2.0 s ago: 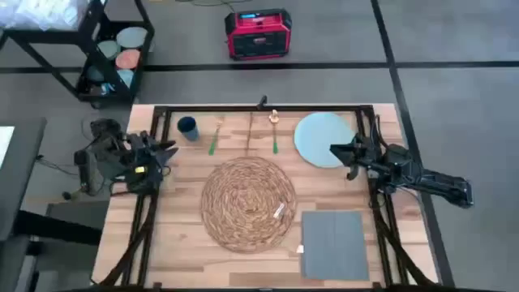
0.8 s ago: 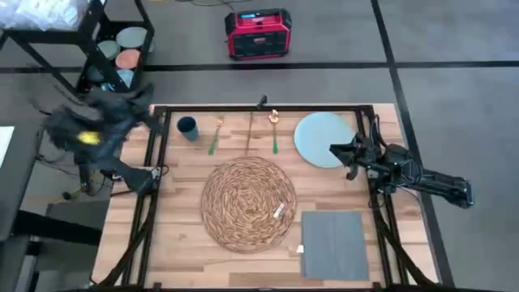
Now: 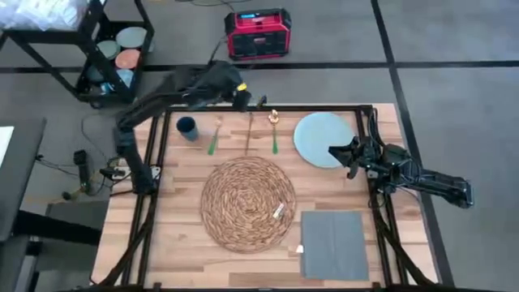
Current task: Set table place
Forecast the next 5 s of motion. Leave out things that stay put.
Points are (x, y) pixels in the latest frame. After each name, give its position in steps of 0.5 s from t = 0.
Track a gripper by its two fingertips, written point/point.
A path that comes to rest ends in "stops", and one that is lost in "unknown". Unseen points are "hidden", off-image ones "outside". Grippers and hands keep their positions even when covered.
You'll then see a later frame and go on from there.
left gripper: (238, 105)/(245, 102) (246, 122)/(256, 119) (246, 127)/(257, 124) (245, 130)/(256, 128) (243, 134)/(255, 132) (242, 137)/(254, 136) (244, 136)/(252, 136) (247, 135)/(251, 135) (250, 156)/(254, 156) (253, 178)/(257, 178) (256, 191)/(260, 192)
right gripper: (328, 151)/(328, 148) (328, 152)/(328, 149) (327, 154)/(327, 151) (327, 155)/(327, 152) (326, 156)/(327, 153) (326, 157)/(327, 154) (326, 158)/(326, 154) (326, 158)/(326, 155) (326, 162)/(326, 159) (326, 166)/(325, 163) (326, 170)/(325, 166)

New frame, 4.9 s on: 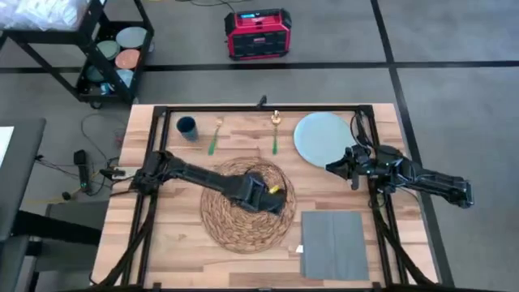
copper knife: hidden hidden (260, 170) (261, 178) (261, 183) (261, 188) (262, 194) (264, 198) (266, 201) (268, 205) (272, 206)
left gripper: (256, 195)/(259, 195) (257, 177)/(260, 177) (258, 165)/(261, 165) (259, 174)/(262, 174) (259, 179)/(262, 179) (259, 186)/(262, 186) (259, 194)/(263, 194) (261, 199)/(265, 199) (264, 203)/(267, 203) (266, 208)/(270, 208) (266, 208)/(277, 208)

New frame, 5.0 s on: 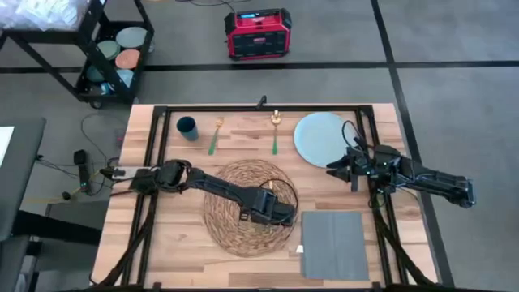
left gripper: (266, 208)/(277, 208) (263, 187)/(273, 187) (210, 165)/(215, 162) (185, 153)/(187, 148) (182, 150)/(184, 146) (182, 150)/(184, 146) (183, 151)/(184, 147) (185, 153)/(187, 149) (252, 136)/(255, 131) (273, 136)/(283, 132) (268, 132)/(278, 131)
right gripper: (326, 172)/(326, 166) (317, 133)/(319, 125) (296, 135)/(293, 127) (289, 129)/(281, 122) (292, 124)/(281, 121) (294, 125)/(280, 124) (293, 130)/(278, 132) (298, 141)/(287, 138) (315, 118)/(307, 111) (367, 114)/(358, 109) (375, 127)/(365, 122)

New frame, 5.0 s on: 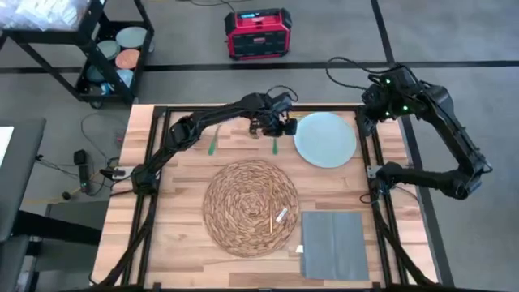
left gripper: (268, 132)/(278, 131) (256, 129)/(266, 126) (247, 125)/(257, 121) (244, 123)/(253, 118) (240, 120)/(249, 115) (235, 117)/(244, 113) (227, 114)/(236, 109) (218, 111)/(227, 106) (215, 110)/(224, 105) stops
right gripper: (375, 127)/(365, 122) (355, 127)/(346, 122) (336, 125)/(328, 120) (318, 121)/(309, 116) (300, 117)/(291, 113) (289, 115)/(278, 111) (286, 117)/(275, 113) (280, 120)/(270, 115) (283, 109)/(274, 104) (286, 104)/(276, 100) (286, 105)/(276, 101)

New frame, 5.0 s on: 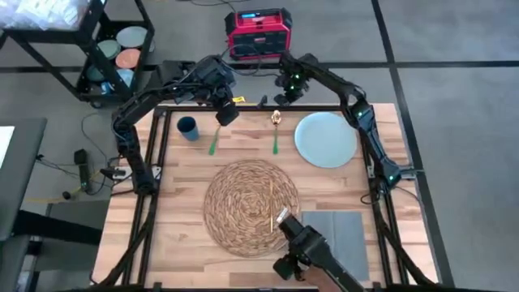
gold spoon with green handle: (275, 131) (275, 131) (275, 131) (275, 131) (276, 132) (282, 133) (288, 140) (286, 177) (280, 196) (282, 200) (283, 202)
left gripper: (214, 110)/(223, 105) (214, 110)/(223, 105) (214, 110)/(223, 105) (214, 110)/(223, 105) (214, 110)/(223, 105) (214, 110)/(223, 105) (207, 113)/(216, 108) (197, 122)/(206, 117) (195, 126)/(204, 121) stops
right gripper: (286, 105)/(276, 101) (282, 114)/(273, 110) (281, 116)/(272, 112) (280, 114)/(272, 111) (278, 115)/(274, 113) (281, 115)/(277, 113) (287, 120)/(284, 118) (289, 156)/(285, 154) (285, 174)/(282, 172) (287, 179)/(284, 177) (289, 181)/(285, 179)

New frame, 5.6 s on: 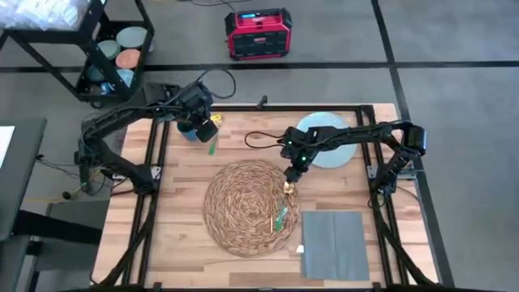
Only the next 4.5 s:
right gripper: (292, 183)/(286, 181) (306, 170)/(296, 165) (298, 185)/(289, 180) (295, 184)/(286, 179) (295, 187)/(287, 182) (294, 188)/(286, 183) (289, 188)/(280, 183) (299, 175)/(289, 170) (322, 142)/(313, 136) (338, 111)/(330, 105)

